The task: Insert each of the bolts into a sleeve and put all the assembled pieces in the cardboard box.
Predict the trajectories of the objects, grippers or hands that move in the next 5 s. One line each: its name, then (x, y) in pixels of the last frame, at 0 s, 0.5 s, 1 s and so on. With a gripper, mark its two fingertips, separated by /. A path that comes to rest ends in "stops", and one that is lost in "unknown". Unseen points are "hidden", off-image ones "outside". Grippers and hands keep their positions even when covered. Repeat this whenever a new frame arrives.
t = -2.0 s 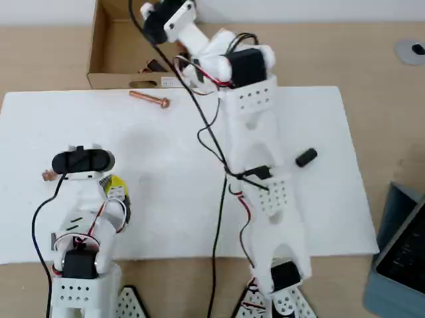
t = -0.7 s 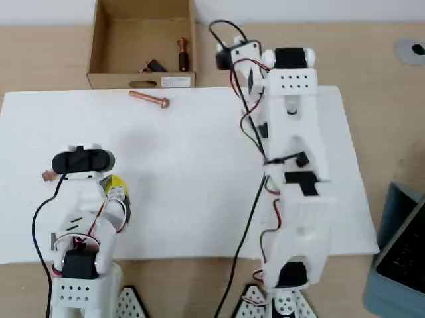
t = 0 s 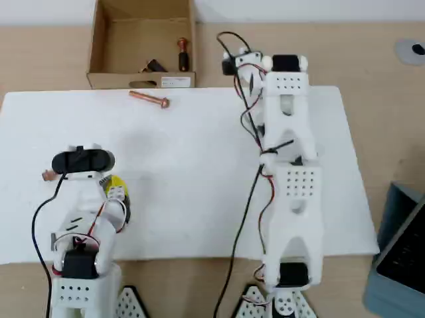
black sleeve: (268, 129) (268, 129) (266, 125) (272, 111) hidden hidden hidden hidden hidden hidden hidden
left gripper: (111, 175)/(114, 176) (111, 175)/(114, 176) (111, 175)/(114, 176) (111, 175)/(114, 176) (108, 168)/(111, 169) (101, 161)/(105, 164) (78, 155)/(85, 162) (58, 156)/(65, 171) (50, 156)/(56, 177) (51, 154)/(56, 178) (53, 163)/(58, 185)
right gripper: (270, 138)/(262, 121) (270, 135)/(264, 123) (269, 131)/(264, 120) (274, 117)/(268, 105) (282, 122)/(280, 110) (300, 142)/(303, 131) (314, 155)/(320, 145) (317, 158)/(324, 147) (318, 159)/(325, 148) (317, 157)/(325, 147) (317, 155)/(325, 144)

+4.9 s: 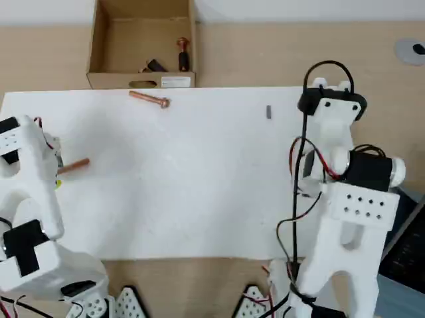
copper bolt: (66, 169) (66, 169) (66, 170) (67, 169) (61, 154) (81, 143) (100, 152) (116, 165) (118, 158) (125, 153) (148, 156)
black sleeve: hidden hidden hidden hidden hidden (315, 156) hidden hidden hidden hidden (199, 188)
left gripper: (52, 162)/(58, 185) (55, 164)/(59, 185) (58, 166)/(61, 184) (59, 166)/(61, 176) (51, 149)/(50, 158) (71, 131)/(67, 138) (91, 142)/(92, 142) (109, 160)/(118, 152) (109, 152)/(120, 146) (114, 147)/(127, 141) (135, 151)/(150, 145)
right gripper: (317, 155)/(325, 144) (317, 155)/(325, 144) (317, 155)/(325, 144) (317, 155)/(324, 144) (318, 150)/(325, 140) (312, 160)/(323, 151) (301, 165)/(314, 159) (290, 169)/(304, 164) (251, 181)/(264, 174) (215, 192)/(226, 182) (194, 195)/(205, 184)

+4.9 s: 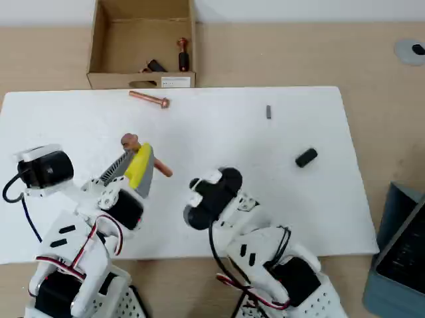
copper bolt: (145, 155) (157, 161) (163, 164) (167, 167) (174, 175) (183, 186) (189, 190) (207, 183) (230, 158) hidden hidden
black sleeve: (200, 189) (195, 186) (192, 189) (190, 189) (190, 189) hidden hidden hidden hidden hidden hidden
left gripper: (132, 150)/(147, 144) (145, 154)/(160, 148) (149, 155)/(165, 149) (154, 158)/(169, 153) (163, 168)/(178, 164) (170, 176)/(191, 176) (165, 164)/(201, 171) (120, 148)/(130, 149) (97, 165)/(101, 166) (95, 173)/(99, 174) (96, 176)/(100, 177)
right gripper: (195, 195)/(207, 184) (189, 193)/(201, 182) (185, 194)/(197, 183) (183, 195)/(196, 184) (184, 195)/(196, 184) (185, 196)/(197, 185) (186, 197)/(198, 186) (205, 192)/(216, 181) (224, 164)/(238, 156) (204, 110)/(218, 102) (176, 50)/(189, 42)

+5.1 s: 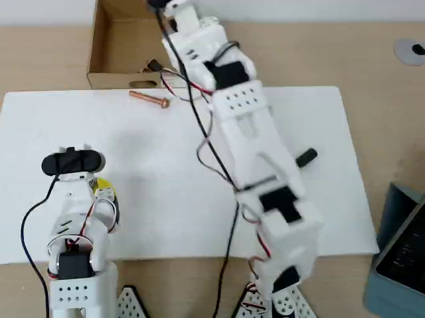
right gripper: (170, 38)/(183, 30) (166, 60)/(178, 53) (165, 65)/(180, 52) (164, 65)/(184, 45) (167, 49)/(187, 30) (212, 38)/(232, 23) (266, 38)/(288, 31) (315, 74)/(333, 70) (317, 136)/(310, 112) (311, 156)/(295, 134) (311, 166)/(300, 145)

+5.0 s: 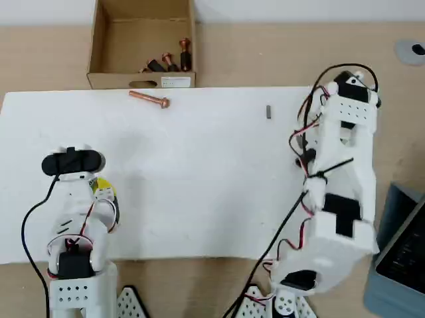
black sleeve: (306, 158) (303, 155) (304, 156) (303, 144) (298, 95) hidden hidden (303, 185) (301, 191) stops
left gripper: (96, 177)/(100, 178) (96, 177)/(100, 178) (96, 177)/(100, 178) (96, 177)/(100, 178) (96, 177)/(100, 178) (96, 177)/(100, 178) (98, 182)/(102, 183) (88, 173)/(92, 174) (83, 138)/(88, 138) (95, 106)/(99, 109) (122, 105)/(130, 119)
right gripper: (311, 166)/(300, 145) (308, 162)/(299, 147) (308, 162)/(299, 150) (307, 150)/(297, 138) (302, 101)/(294, 89) (314, 110)/(307, 98) (307, 156)/(319, 151) (291, 184)/(310, 185) (290, 188)/(308, 190) stops

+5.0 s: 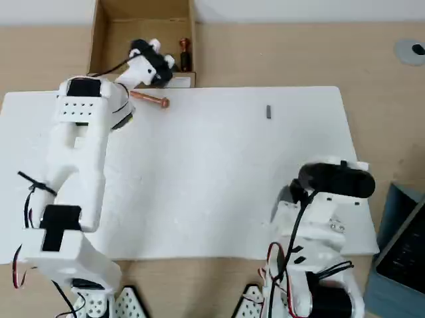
copper bolt: (150, 99) (150, 99) (150, 99) (150, 99) (150, 99) (150, 100) (147, 105) (144, 111) (138, 58) (136, 56) (127, 138)
black sleeve: (299, 191) (299, 191) (299, 191) (299, 191) (299, 191) (299, 191) (299, 191) (298, 190) (295, 187) (277, 187) (256, 194)
left gripper: (122, 105)/(130, 119) (131, 99)/(138, 115) (140, 93)/(146, 111) (147, 93)/(152, 111) (154, 93)/(157, 111) (154, 96)/(157, 110) (154, 101)/(155, 111) (148, 93)/(150, 102) (142, 57)/(149, 66) (139, 45)/(152, 51) (130, 126)/(144, 131)
right gripper: (288, 187)/(306, 189) (288, 187)/(306, 189) (288, 187)/(306, 189) (288, 187)/(306, 189) (288, 187)/(306, 189) (288, 187)/(306, 189) (288, 187)/(306, 189) (287, 186)/(306, 188) (285, 180)/(303, 181) (267, 180)/(285, 177) (246, 190)/(262, 184)

